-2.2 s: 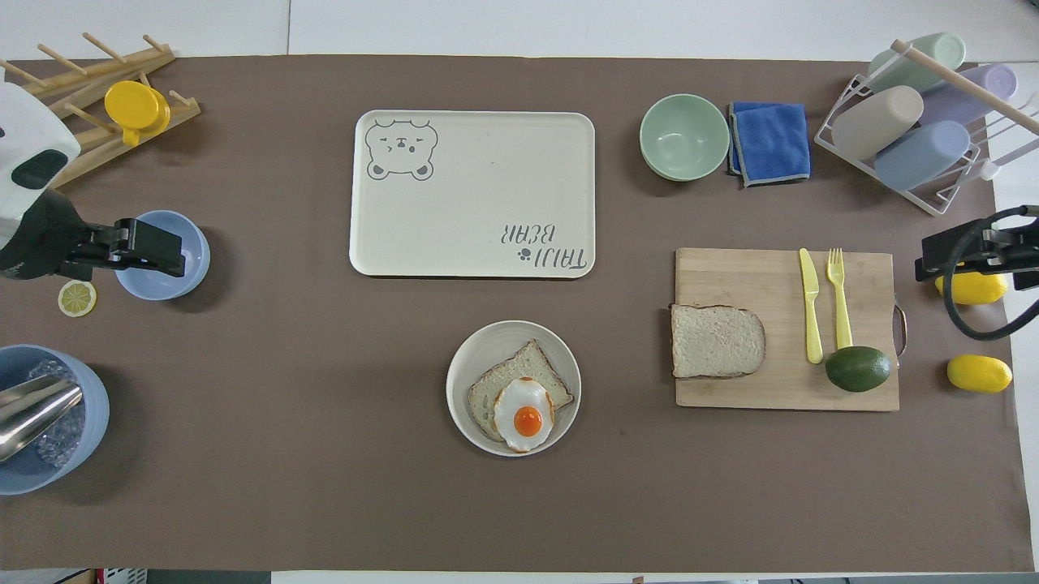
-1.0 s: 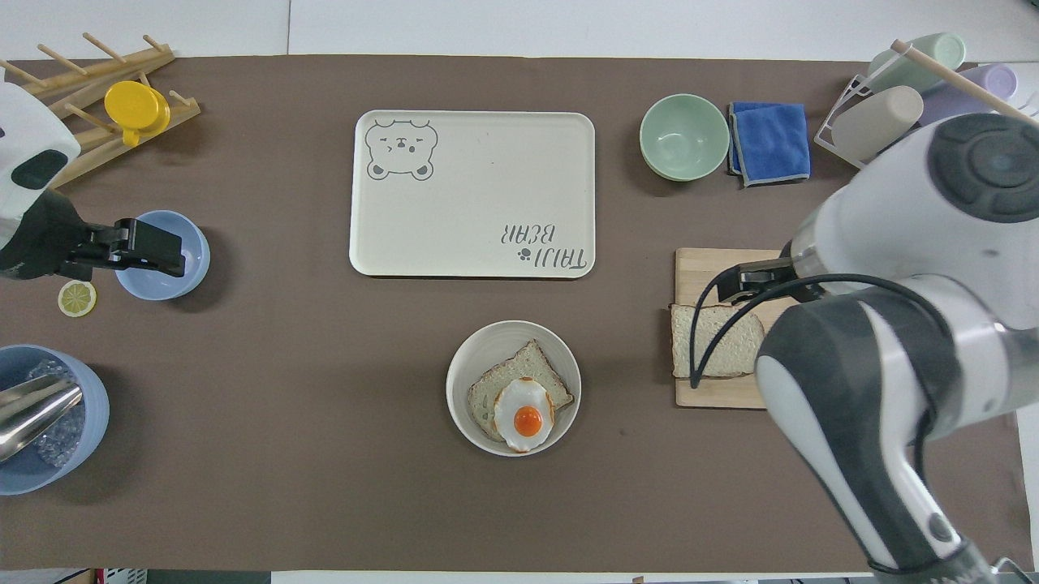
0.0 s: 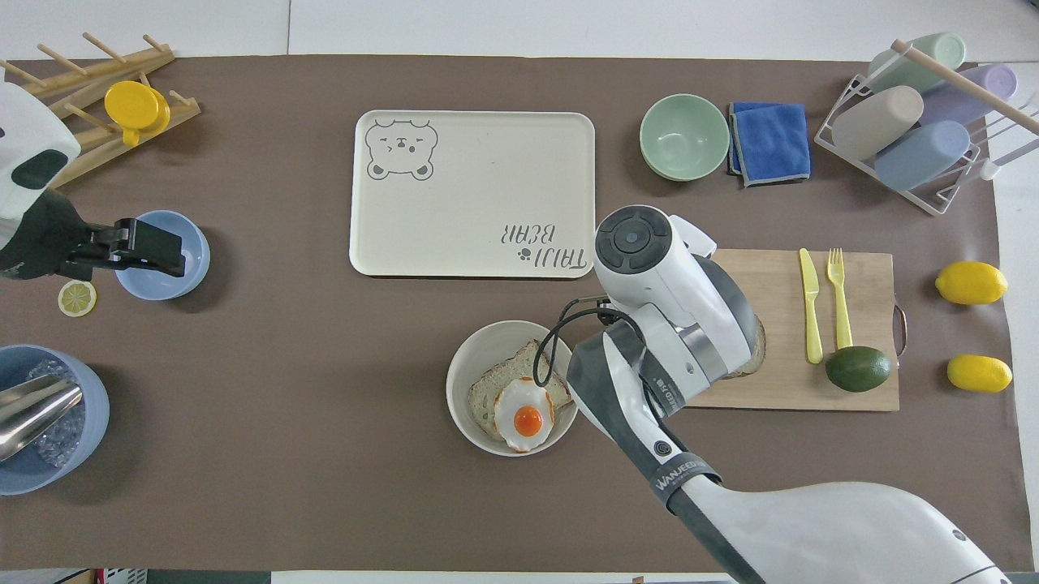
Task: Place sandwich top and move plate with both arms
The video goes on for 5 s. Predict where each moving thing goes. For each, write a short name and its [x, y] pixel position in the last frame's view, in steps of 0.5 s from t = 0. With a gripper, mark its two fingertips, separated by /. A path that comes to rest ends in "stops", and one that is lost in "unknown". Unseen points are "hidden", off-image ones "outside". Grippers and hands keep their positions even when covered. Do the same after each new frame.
plain bread slice: [718, 341] hidden hidden hidden [685, 338] [606, 358] [540, 387] [529, 389] stops
robot's right gripper: [678, 315]/[626, 319] [694, 328]/[649, 332] [701, 333]/[658, 337] [690, 340]/[674, 342] [672, 342]/[664, 344] [593, 359]/[586, 361] [507, 399]/[500, 401] [497, 398]/[490, 399] [528, 367]/[475, 370] [748, 287]/[666, 293] [906, 265]/[820, 266]

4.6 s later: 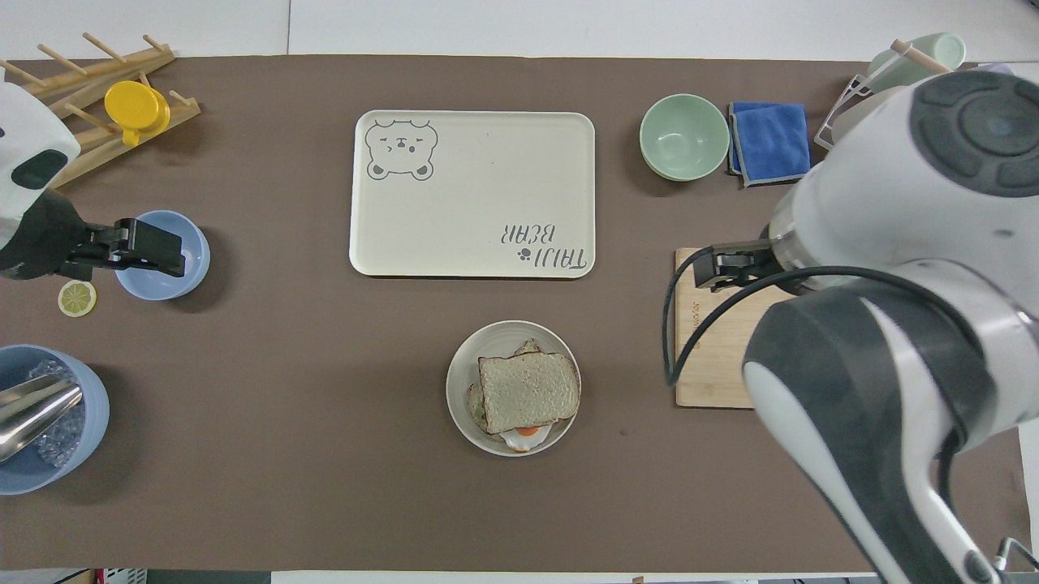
robot's right gripper: [805, 278]/[720, 281] [912, 269]/[827, 269] [934, 289]/[848, 290] [956, 292]/[870, 292] [956, 294]/[871, 293] [964, 294]/[879, 292] [1010, 288]/[921, 286] stops

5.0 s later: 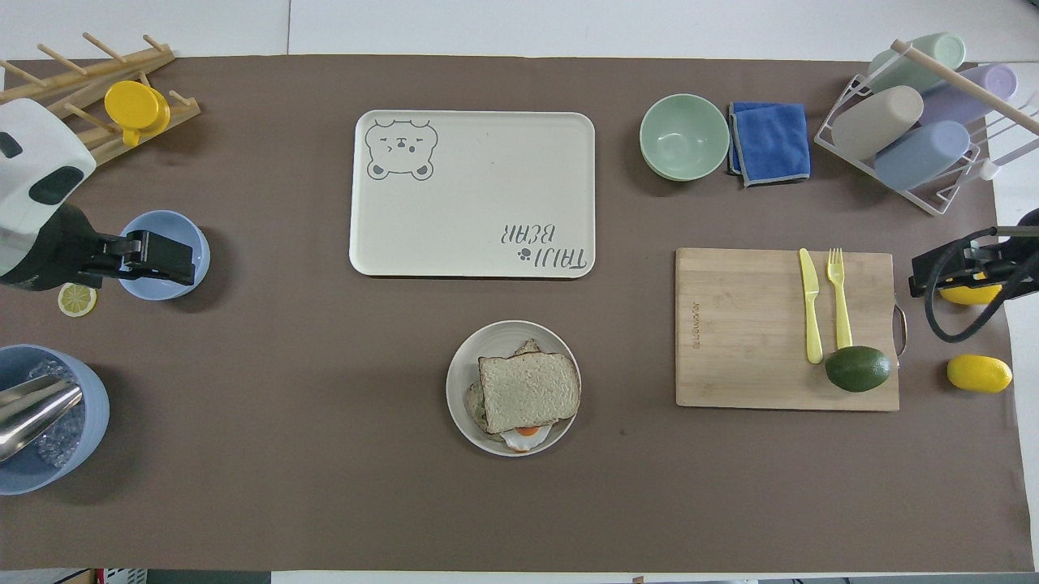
robot's left gripper: [184, 272]/[97, 276] [184, 271]/[97, 275] [189, 269]/[102, 273] [374, 313]/[304, 310] [444, 351]/[383, 346] [460, 368]/[404, 370] [459, 376]/[412, 378] [464, 377]/[422, 378] [460, 380]/[438, 381] [454, 381]/[450, 381] [452, 377]/[448, 377]

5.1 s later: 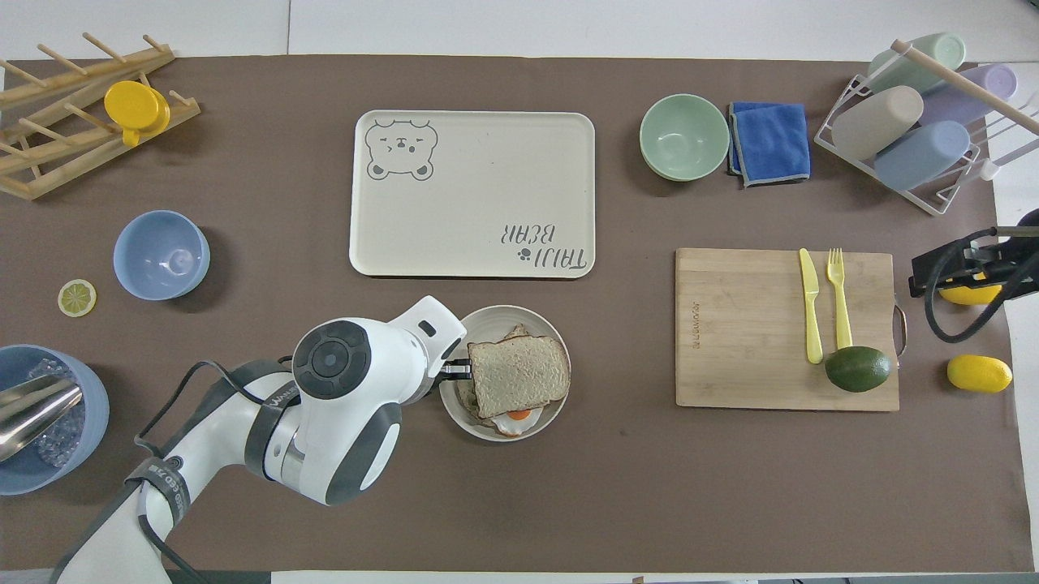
plain bread slice: [518, 375] [500, 326] [475, 251] [463, 180] [475, 153] [481, 158] [481, 170] stops
round white plate: [503, 373] [481, 330] [456, 260] [450, 191] [464, 163] [470, 168] [469, 179] stops
bread slice with fried egg: [510, 380] [488, 337] [463, 268] [455, 197] [470, 170] [476, 173] [477, 184] stops
robot's left gripper: [445, 369]/[442, 369] [412, 327]/[408, 328] [391, 269]/[387, 270] [378, 202]/[375, 203] [399, 166]/[397, 168] [412, 187]/[410, 188] [413, 188]/[400, 194] [369, 160]/[315, 175] [249, 163]/[178, 171] [186, 228]/[102, 237] [172, 294]/[85, 304]

